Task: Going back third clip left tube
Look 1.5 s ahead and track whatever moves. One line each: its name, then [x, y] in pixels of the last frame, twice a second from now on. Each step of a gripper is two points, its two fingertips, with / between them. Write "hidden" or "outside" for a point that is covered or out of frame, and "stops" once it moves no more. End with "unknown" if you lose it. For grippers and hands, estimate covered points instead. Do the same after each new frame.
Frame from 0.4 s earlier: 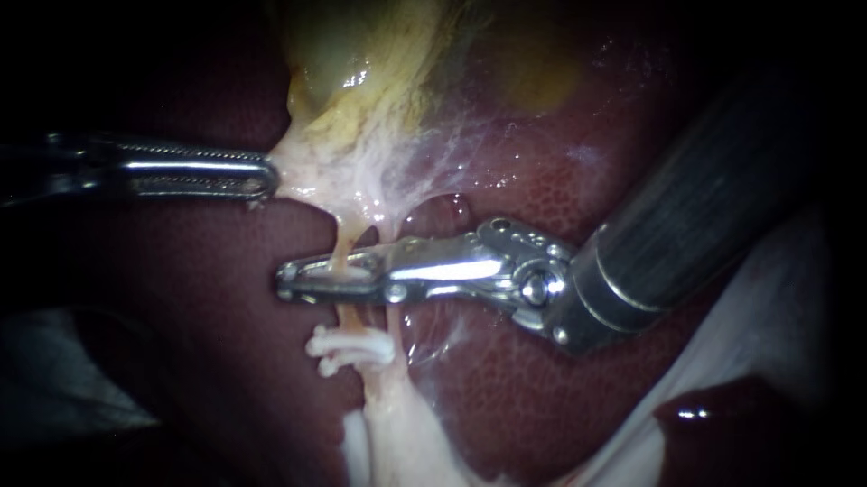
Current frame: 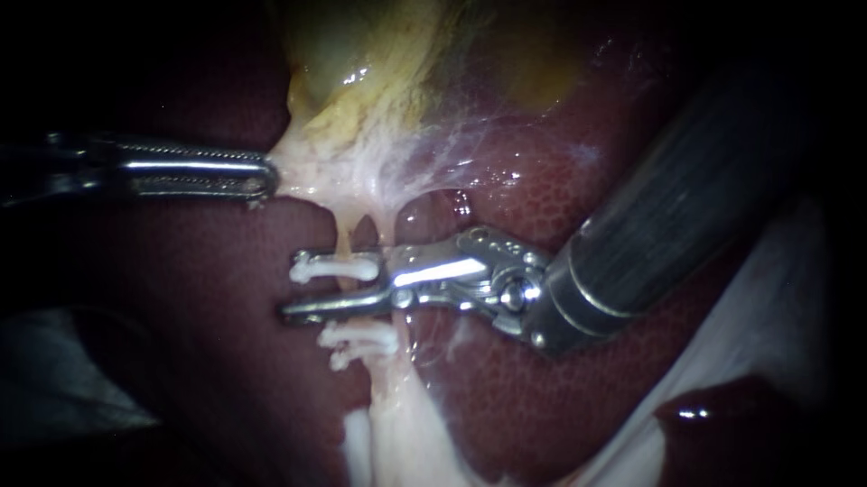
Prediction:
white surgical clip: [333, 269] [359, 257] stops
right gripper: [294, 257]/[282, 314] [366, 245]/[340, 313] [490, 250]/[492, 338] [528, 241]/[528, 330]

